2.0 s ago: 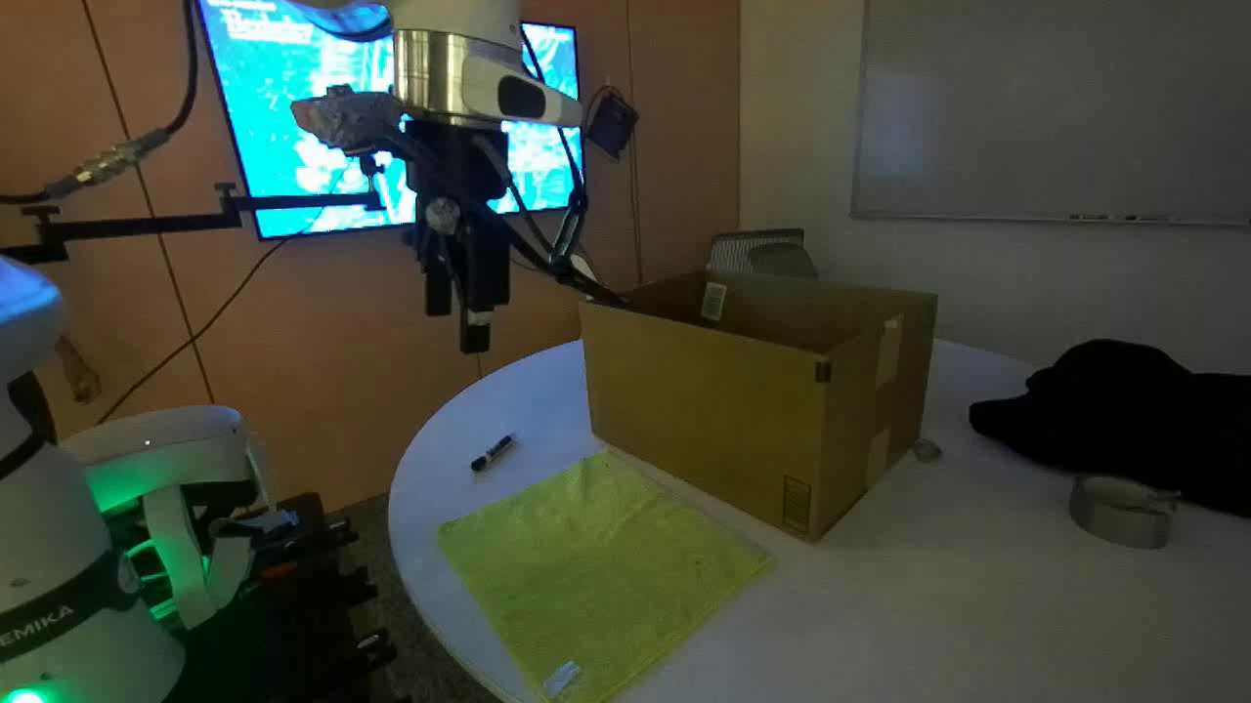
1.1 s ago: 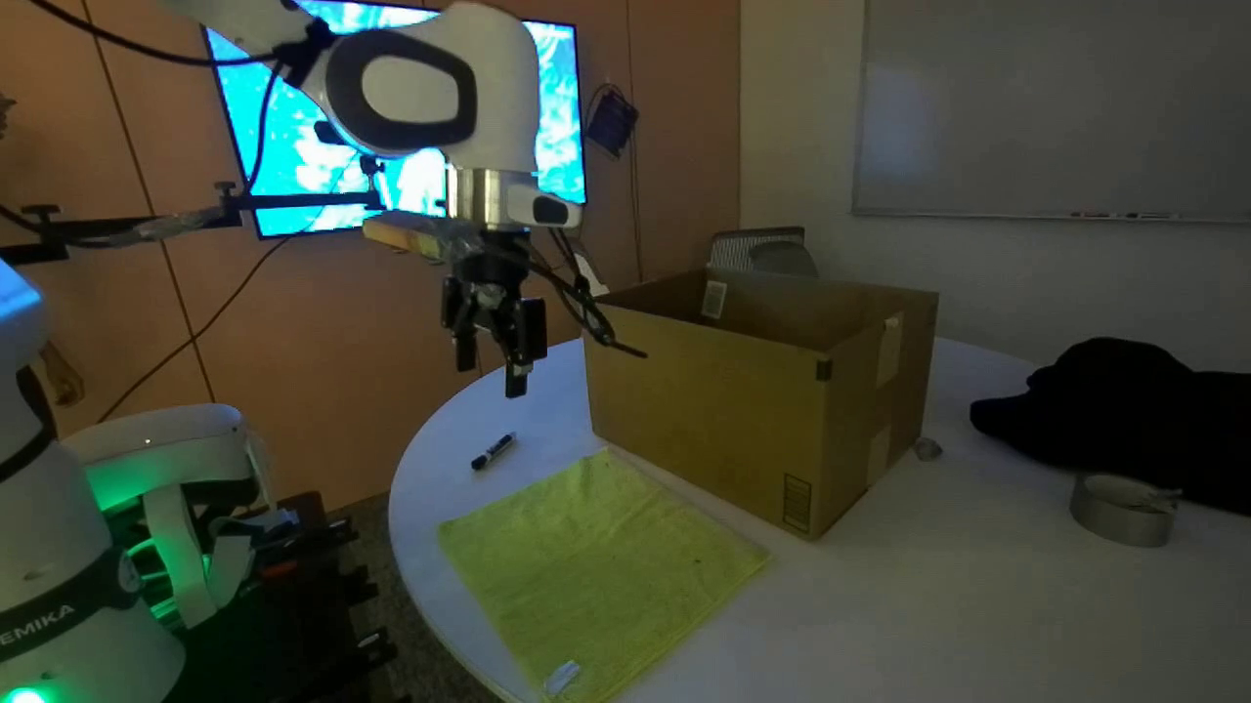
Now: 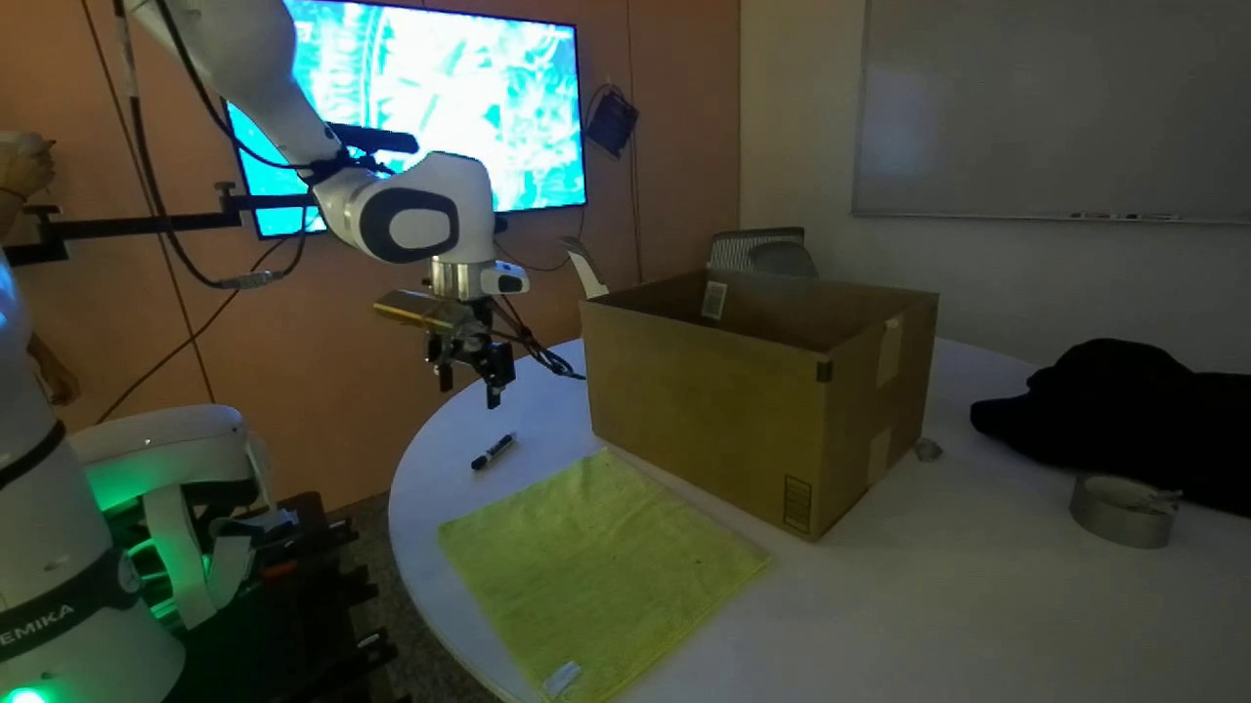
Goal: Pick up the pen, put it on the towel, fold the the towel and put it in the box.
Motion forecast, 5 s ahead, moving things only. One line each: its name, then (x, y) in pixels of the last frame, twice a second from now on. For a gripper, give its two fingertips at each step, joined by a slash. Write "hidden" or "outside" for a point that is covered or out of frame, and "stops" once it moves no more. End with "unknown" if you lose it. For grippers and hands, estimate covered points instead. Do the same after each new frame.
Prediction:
black and white marker pen: (493, 453) (493, 453) (493, 453) (493, 453) (493, 453) (496, 453) (498, 453) (494, 453) (508, 456) (509, 457) (533, 445)
gripper: (494, 406)/(449, 392) (490, 423)/(450, 407) (475, 424)/(436, 405) (468, 445)/(427, 427) (472, 441)/(428, 431) (486, 445)/(442, 441) (511, 434)/(467, 433) (533, 453)/(490, 453) (526, 456)/(501, 461) (514, 463)/(504, 466) (533, 448)/(522, 450)

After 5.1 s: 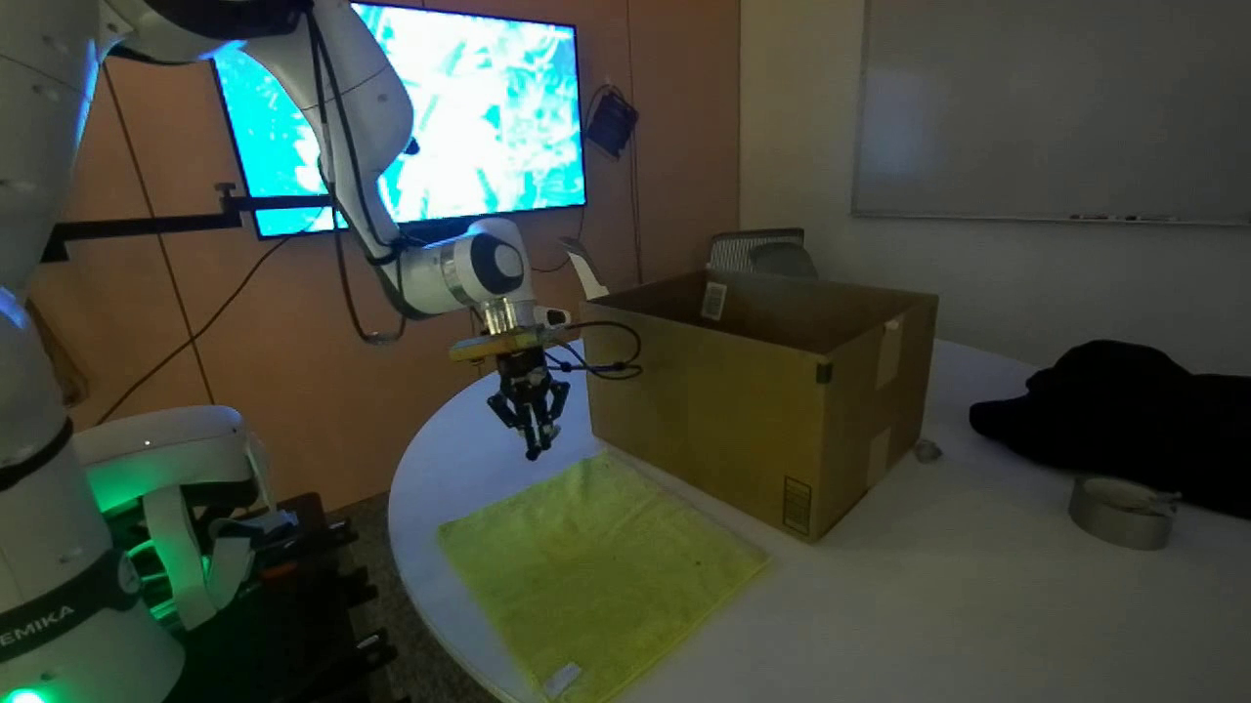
black and white marker pen: (541, 441) (578, 489) (587, 508) (594, 526) stops
gripper: (548, 448)/(537, 450) (581, 496)/(570, 494) (577, 530)/(570, 525) (588, 542)/(581, 534) (601, 544)/(574, 522) (586, 498)/(547, 477) (553, 500)/(513, 480) (549, 515)/(508, 494) (548, 516)/(514, 499) (550, 504)/(540, 499) (590, 491)/(585, 488)

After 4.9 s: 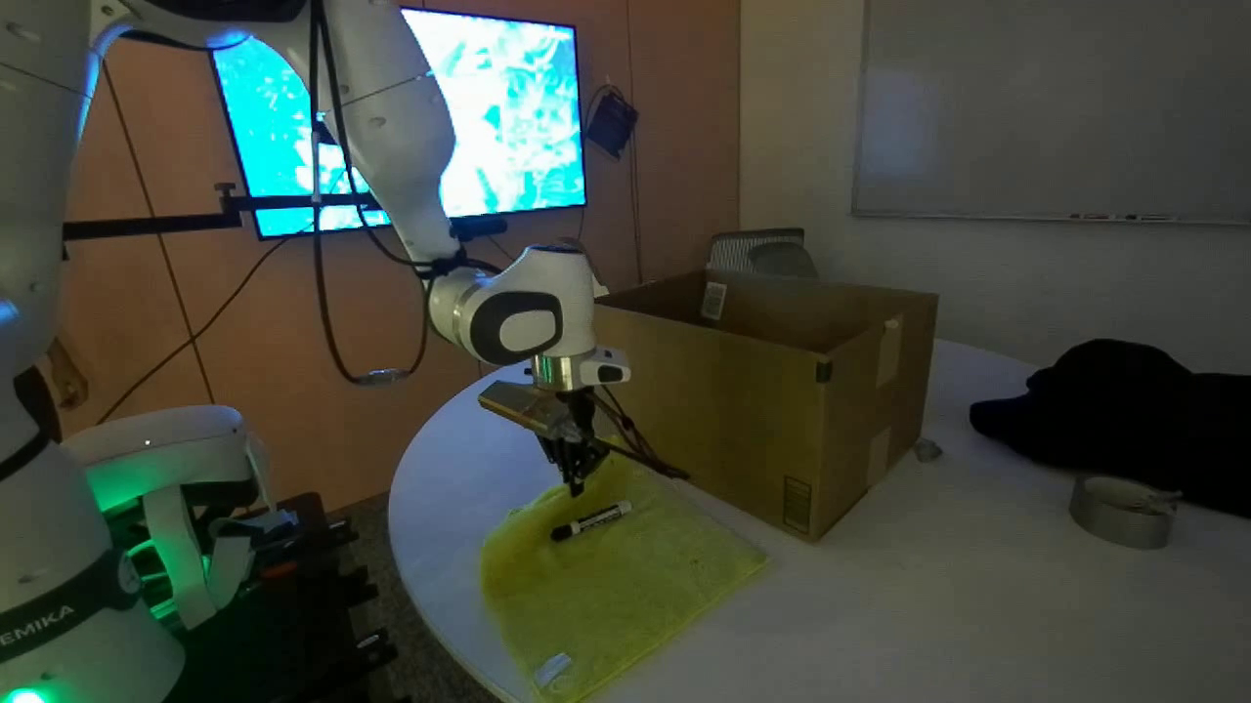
yellow towel: (610, 572) (627, 581) (623, 592) (625, 593) (626, 594) (627, 594) (629, 594) (631, 592) (633, 590) (645, 590) (659, 591)
gripper: (576, 494)/(572, 491) (623, 502)/(619, 499) (642, 562)/(639, 556) (641, 593)/(626, 556) (608, 624)/(576, 563) (566, 656)/(523, 599) (568, 673)/(521, 619) (575, 674)/(532, 624) (566, 672)/(545, 648) (555, 671)/(550, 665) (593, 643)/(586, 636)

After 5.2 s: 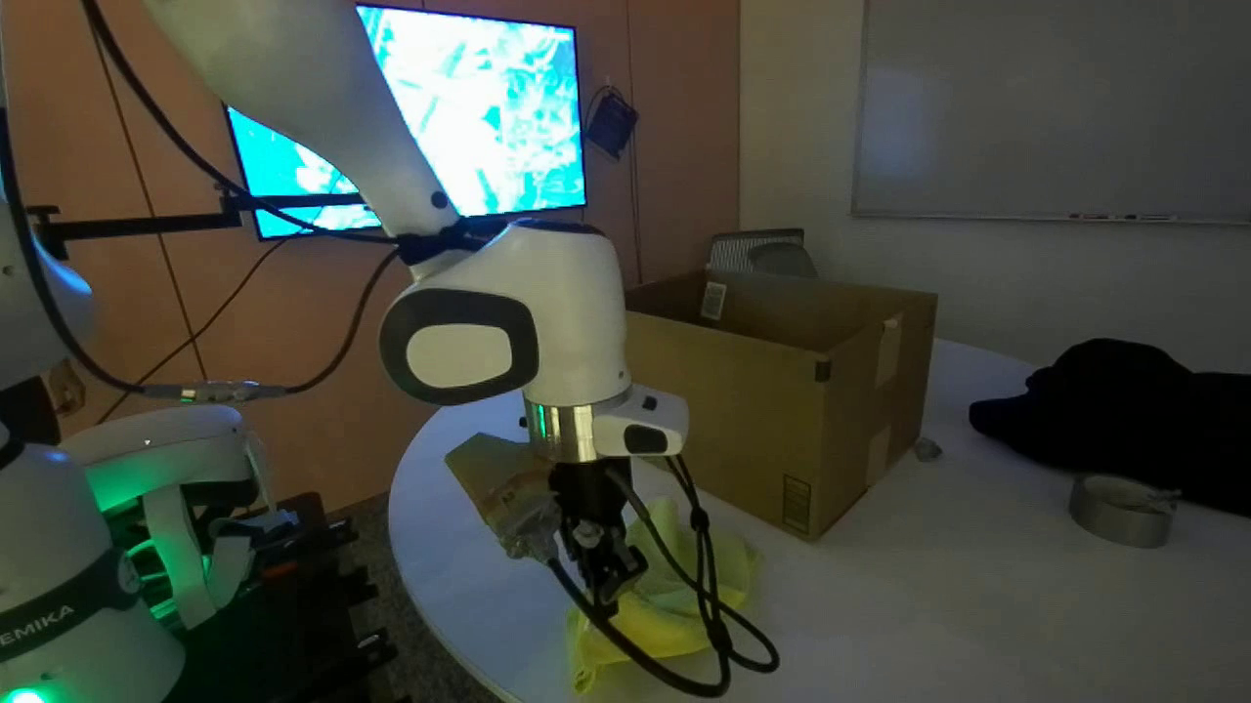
yellow towel: (665, 592) (668, 566) (670, 536) (672, 535) (658, 558) (653, 566) stops
gripper: (607, 616)/(601, 610) (639, 531)/(633, 524) (653, 462)/(649, 456) (635, 489)/(631, 483) (635, 479)/(631, 474) (632, 510)/(617, 496) (642, 518)/(598, 492) (640, 501)/(592, 470) (621, 518)/(574, 485) (616, 558)/(568, 526) (637, 588)/(588, 557)

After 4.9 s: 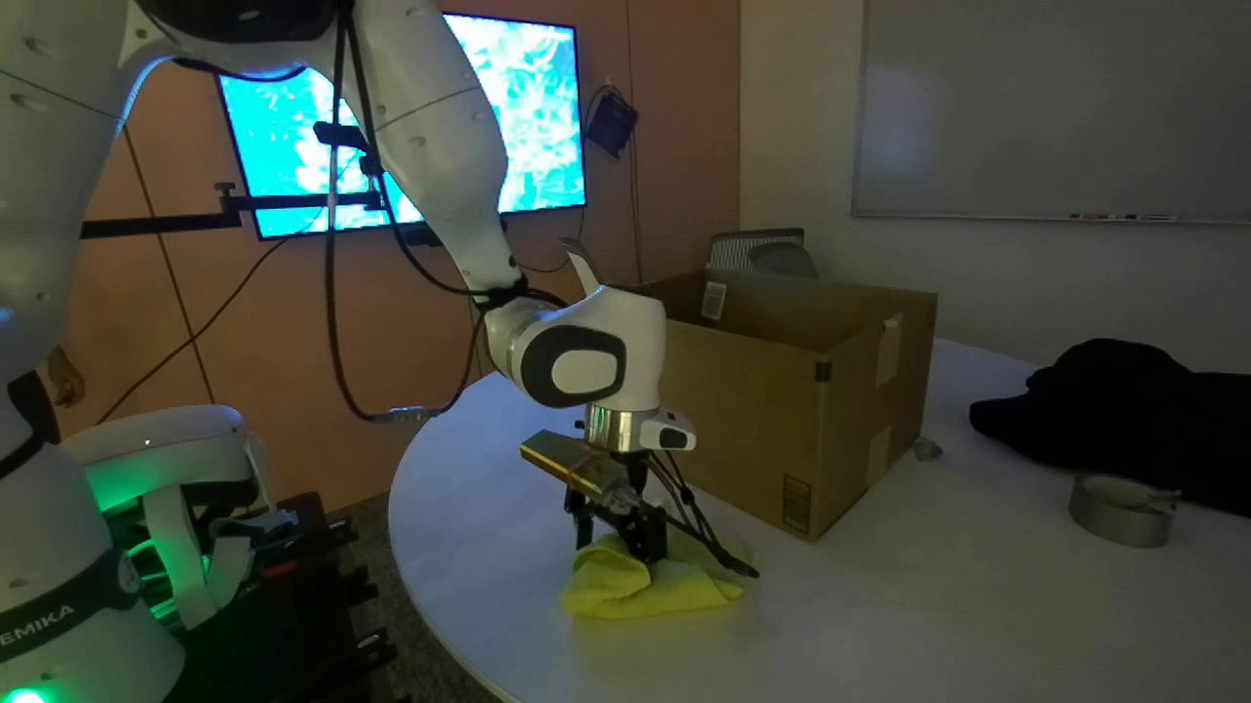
yellow towel: (653, 572) (655, 572) (655, 574) (663, 558) (693, 445) (723, 333) (732, 285) (731, 297) hidden hidden hidden
gripper: (634, 582)/(585, 551) (635, 593)/(597, 569) (627, 597)/(617, 590) (638, 591)/(629, 585) (690, 455)/(682, 452) (723, 325)/(715, 324) (730, 275)/(725, 274) (731, 306)/(715, 302) (729, 303)/(692, 295) (723, 315)/(683, 306) (709, 293)/(661, 283)

